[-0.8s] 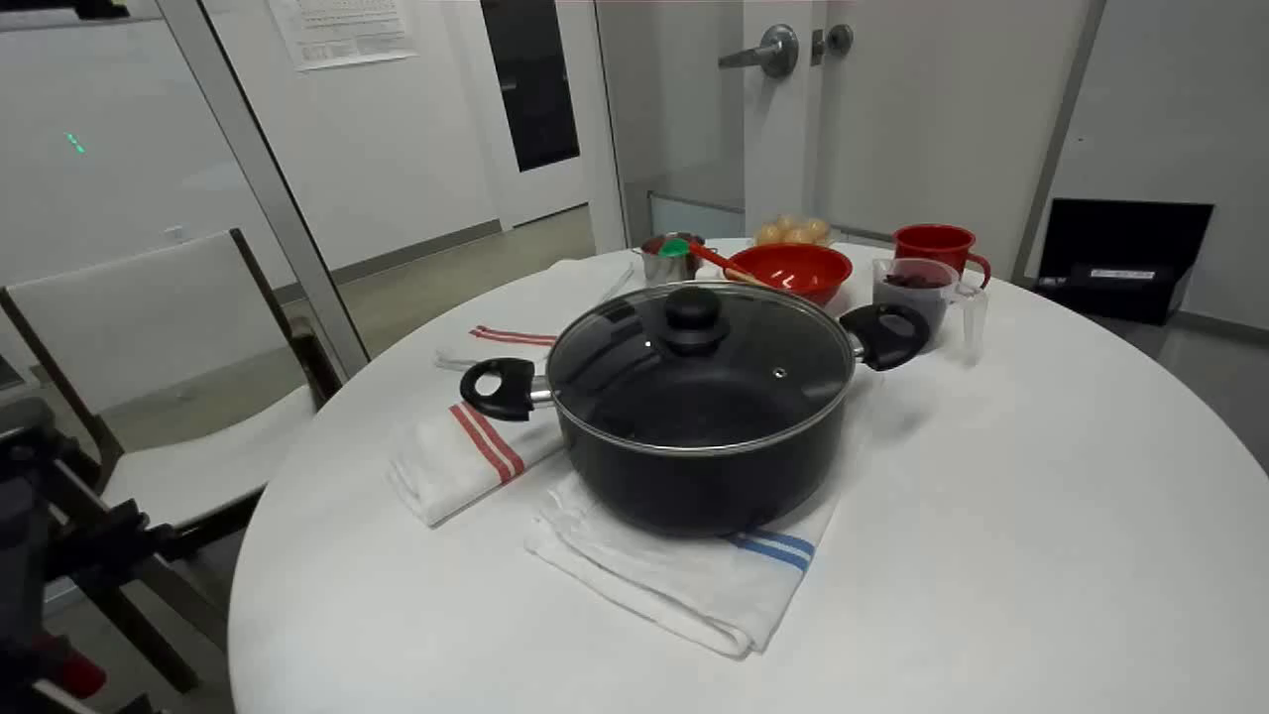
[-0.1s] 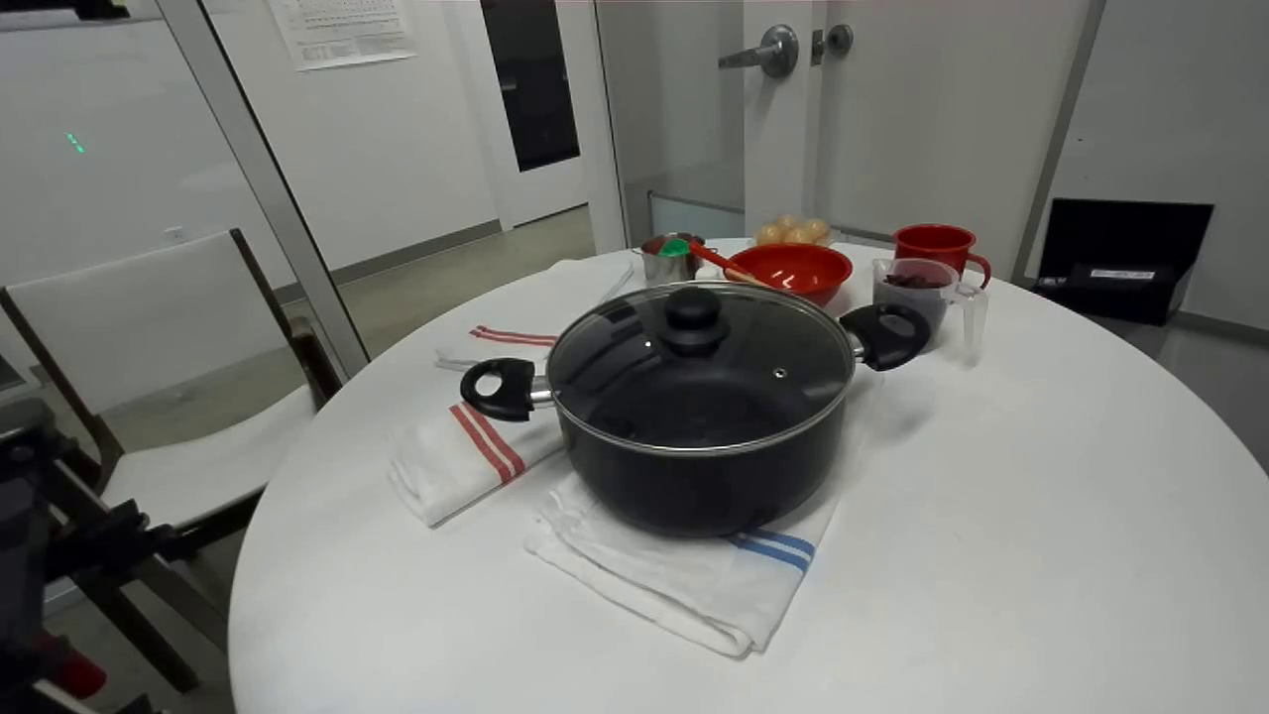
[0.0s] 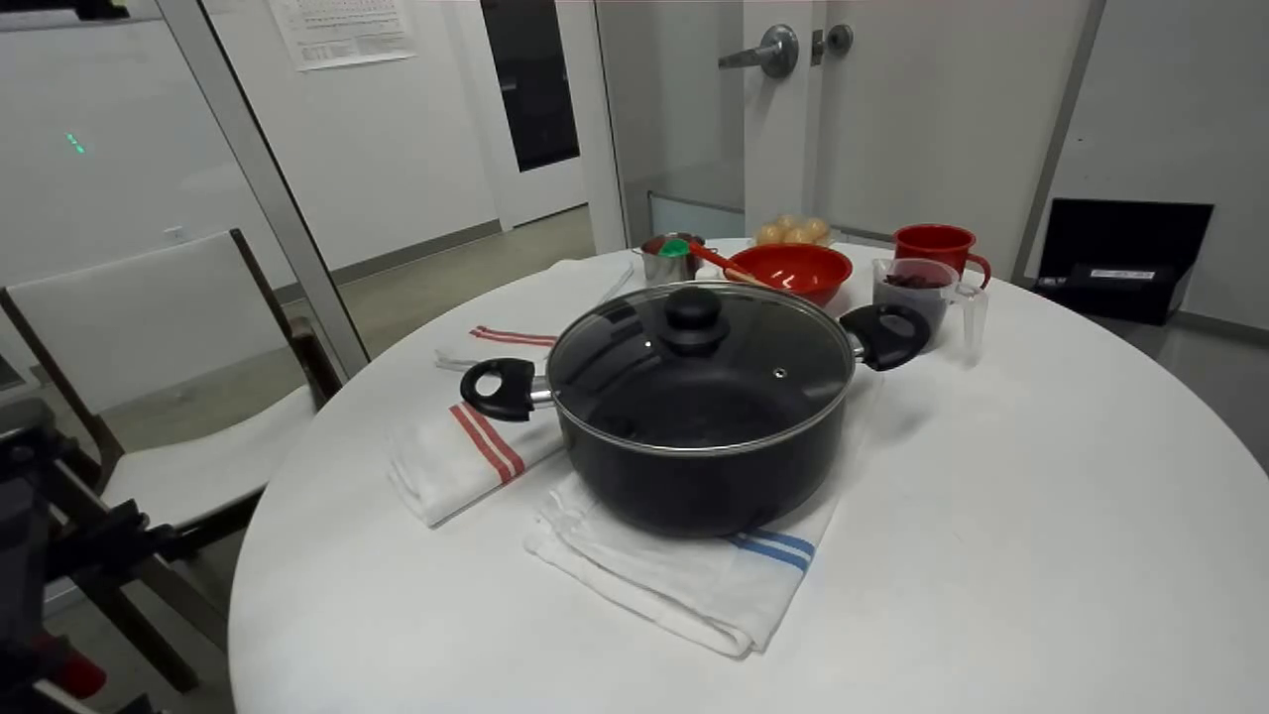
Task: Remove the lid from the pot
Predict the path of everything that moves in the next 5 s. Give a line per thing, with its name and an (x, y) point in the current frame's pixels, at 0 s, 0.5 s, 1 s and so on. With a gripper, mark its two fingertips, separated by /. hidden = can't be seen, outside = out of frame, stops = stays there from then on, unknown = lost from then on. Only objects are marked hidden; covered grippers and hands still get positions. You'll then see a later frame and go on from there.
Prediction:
gripper: outside outside (450, 31)/(432, 19) (498, 157)/(496, 123) (549, 230)/(563, 193) (602, 292)/(630, 258) (636, 332)/(672, 300) (657, 338)/(695, 305) (678, 339)/(711, 307) (690, 332)/(710, 313) (691, 327)/(709, 307)

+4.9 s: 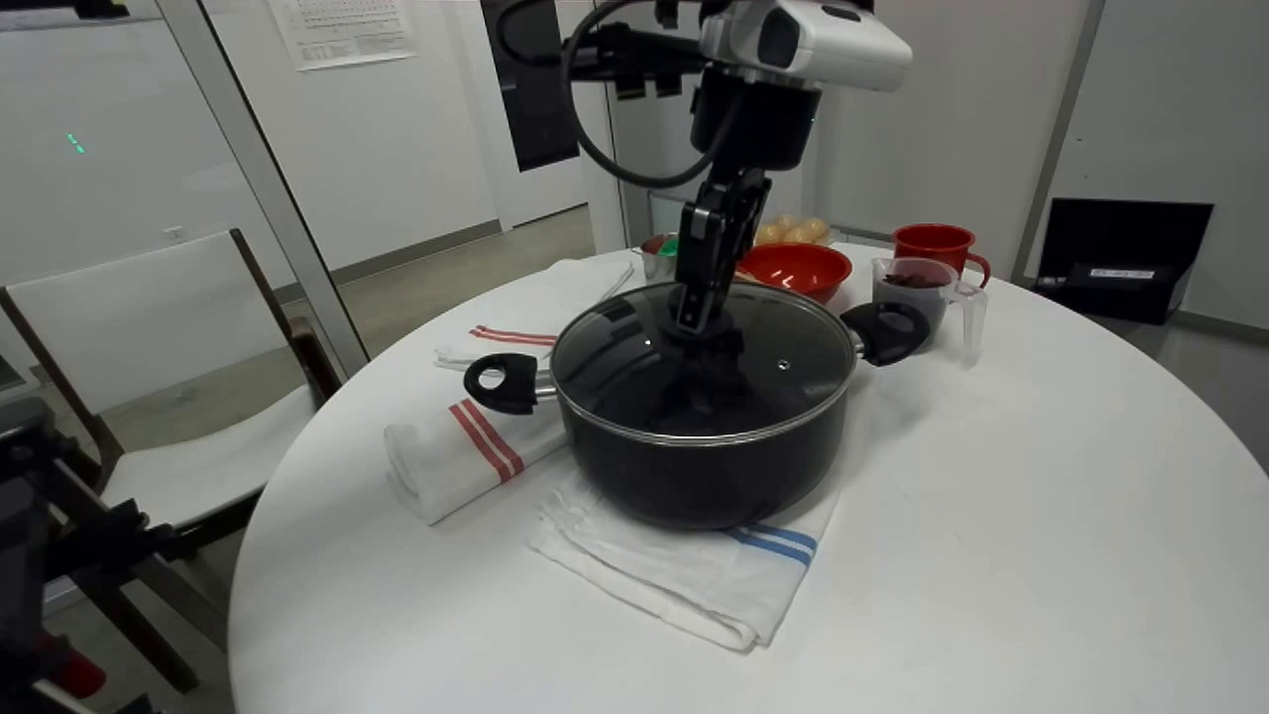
glass lid with black knob: (704, 357) (673, 302) (641, 248) (587, 204) (518, 167) (508, 196) (520, 250) (544, 310) (558, 325) (569, 330) (575, 333)
gripper: (691, 330)/(710, 310) (678, 289)/(696, 270) (639, 223)/(654, 206) (579, 163)/(590, 150) (515, 131)/(523, 123) (494, 155)/(500, 149) (525, 230)/(528, 221) (548, 297)/(551, 286) (575, 322)/(577, 308) (589, 316)/(589, 294) (590, 309)/(589, 284)

